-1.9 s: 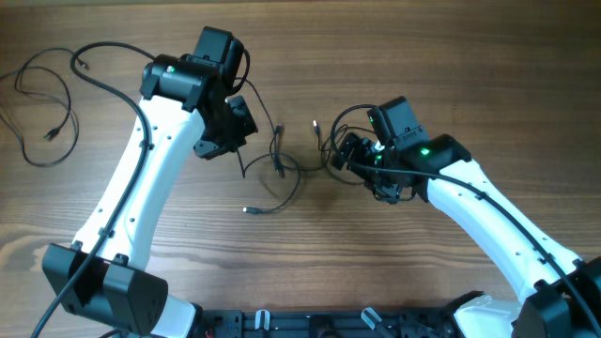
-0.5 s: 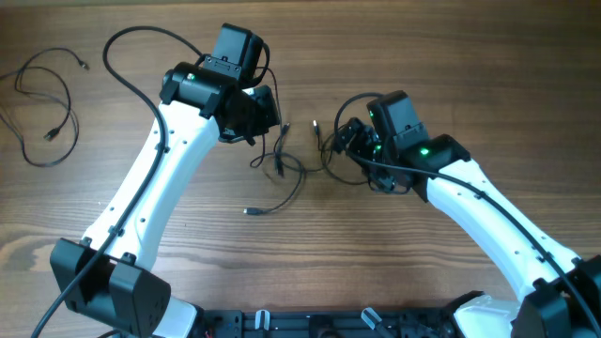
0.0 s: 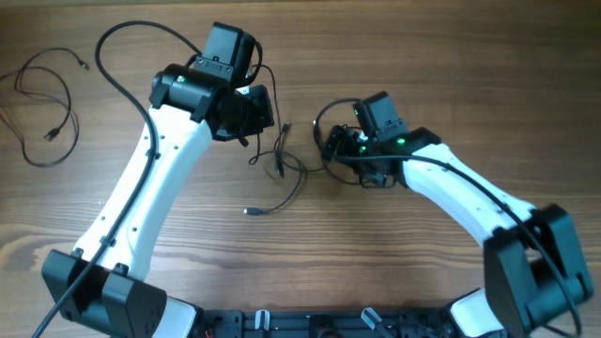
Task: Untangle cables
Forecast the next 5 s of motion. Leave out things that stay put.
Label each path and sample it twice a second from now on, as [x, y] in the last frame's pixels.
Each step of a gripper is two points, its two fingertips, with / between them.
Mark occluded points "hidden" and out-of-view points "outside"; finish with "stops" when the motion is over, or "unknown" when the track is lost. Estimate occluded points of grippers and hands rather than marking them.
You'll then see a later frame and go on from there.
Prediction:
black cable with silver plugs: [274, 148] [257, 140] [242, 135] [228, 131] [213, 127] [222, 105] [176, 73] [123, 66] [145, 66] [156, 66] [162, 66]
thin black cable: [326, 156] [353, 163] [343, 162] [314, 157] [286, 153] [361, 136] [449, 127] [446, 137] [438, 133] [422, 126] [409, 124]
robot's left gripper: [259, 121]/[259, 121] [239, 119]/[239, 119] [123, 98]/[123, 98] [171, 79]/[171, 79] [197, 75]/[197, 75] [173, 74]/[173, 74] [115, 43]/[115, 43] outside [143, 43]/[149, 38] [178, 60]/[211, 40] [177, 49]/[209, 21]
robot's right gripper: [323, 147]/[359, 165] [370, 146]/[371, 146] [532, 148]/[532, 148] [402, 119]/[432, 143] [294, 138]/[324, 151] [392, 148]/[392, 148] [503, 158]/[503, 158] [479, 152]/[500, 175] [458, 145]/[480, 168] [391, 133]/[392, 133] [321, 135]/[349, 135]

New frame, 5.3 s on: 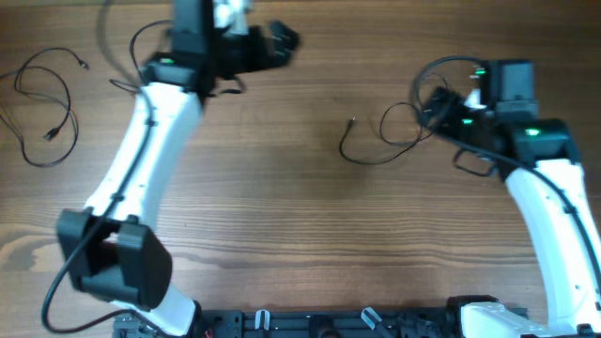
thin black cable: [404, 126] [401, 126] [367, 130] [305, 138] [214, 152] [134, 168] [137, 172] [147, 158] stops
robot's left gripper: [273, 47]/[312, 44] [378, 91]/[405, 118] [393, 111]/[398, 116] [353, 96]/[353, 96] [185, 93]/[185, 93] [99, 105]/[99, 105] [84, 163]/[106, 141] [67, 125]/[112, 100] [114, 203]/[170, 190] [161, 243]/[212, 239] [168, 276]/[226, 287]
robot's right gripper: [432, 108]/[474, 133] [473, 121]/[513, 153] [472, 127]/[512, 159] [472, 126]/[512, 157] [472, 125]/[512, 156] [468, 124]/[508, 155] stops

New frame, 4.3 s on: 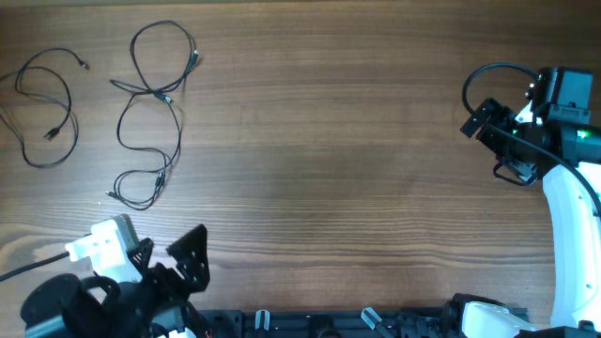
robot's left gripper: [152, 236]/[202, 224] [164, 264]/[220, 268] [180, 295]/[234, 307] [179, 291]/[231, 302] [134, 269]/[194, 272] [127, 213]/[180, 205] [140, 196]/[187, 186] [145, 188]/[189, 179] stops

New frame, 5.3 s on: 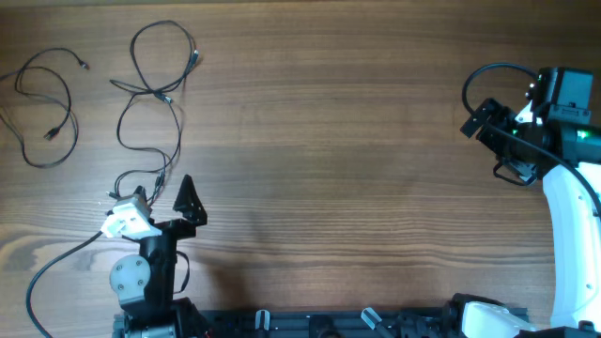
robot's left gripper: [144, 187]/[187, 177] [163, 180]/[207, 177] [165, 180]/[209, 178] [166, 177]/[215, 181] stops
robot's right gripper: [468, 123]/[508, 155] [468, 123]/[508, 155] [468, 123]/[508, 155] [468, 123]/[508, 155] [468, 123]/[508, 155] [468, 123]/[508, 155] [483, 118]/[524, 151] [514, 129]/[560, 166] [513, 147]/[561, 185] [563, 208]/outside [553, 262]/outside

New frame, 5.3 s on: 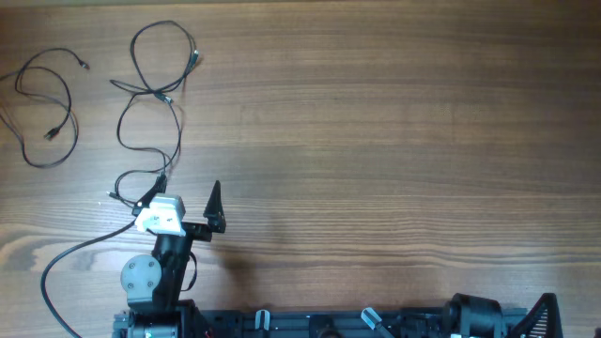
robot's right gripper: [553, 292]/outside [570, 248]/outside [526, 174]/[577, 196] [489, 165]/[545, 176] [472, 163]/[525, 168] [456, 165]/[508, 164] [445, 171]/[493, 172] stops

